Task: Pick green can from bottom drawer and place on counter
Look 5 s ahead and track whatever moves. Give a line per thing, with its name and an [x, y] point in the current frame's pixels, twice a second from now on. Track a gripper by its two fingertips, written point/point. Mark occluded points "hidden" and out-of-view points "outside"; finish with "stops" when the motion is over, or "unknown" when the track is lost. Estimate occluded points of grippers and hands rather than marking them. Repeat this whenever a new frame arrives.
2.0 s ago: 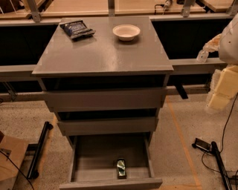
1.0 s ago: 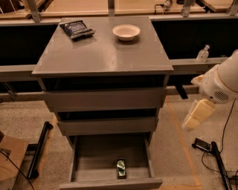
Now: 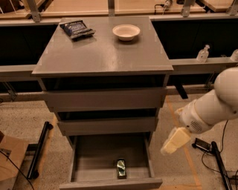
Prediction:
robot gripper with yellow fingers: [164, 152]/[176, 112] [147, 165]/[163, 131] [137, 168]/[155, 140] [130, 160]/[148, 139] [124, 156]/[142, 141] [120, 154]/[139, 142] [119, 155]/[138, 145] [118, 157]/[137, 149] [116, 161]/[134, 153] [113, 165]/[130, 158] [110, 168]/[127, 161]

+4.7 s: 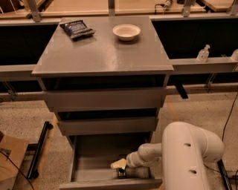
green can: [121, 168] [121, 168] [121, 168] [120, 168] [119, 167] [120, 164] [124, 155] [128, 148] [131, 142] [131, 143] [132, 145]
robot gripper with yellow fingers: [112, 166]/[129, 159] [111, 168]/[125, 162] [112, 168]/[120, 163] [113, 167]/[119, 164] [114, 166]/[119, 165] [116, 162]/[120, 163] [120, 154]/[124, 155] [124, 147]/[128, 147] [126, 142]/[131, 140] [126, 142]/[131, 140] [126, 145]/[131, 142]

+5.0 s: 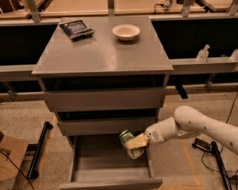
green can: [132, 145] [129, 148] [126, 146] [126, 145] [127, 130] [125, 113] [119, 107] [119, 94] [121, 68] [122, 44] [126, 45]
small red ball: hidden hidden hidden hidden hidden [30, 117] [53, 117] hidden hidden hidden hidden
robot gripper with yellow fingers: [126, 145]/[131, 142] [123, 151]/[128, 142] [121, 153]/[126, 139] [121, 153]/[126, 138] [122, 137]/[126, 122] [120, 121]/[125, 105] [115, 116]/[119, 99] [114, 102]/[118, 86] [117, 76]/[120, 59] [118, 53]/[122, 37] [122, 54]/[125, 38]

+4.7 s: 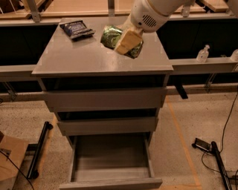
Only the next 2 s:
green can: [122, 42] [128, 47] [131, 48] [134, 46] [136, 45]
robot gripper with yellow fingers: [118, 51]/[121, 34] [124, 55]/[127, 40] [128, 55]/[131, 41] [130, 53]/[133, 41] [132, 51]/[136, 40]

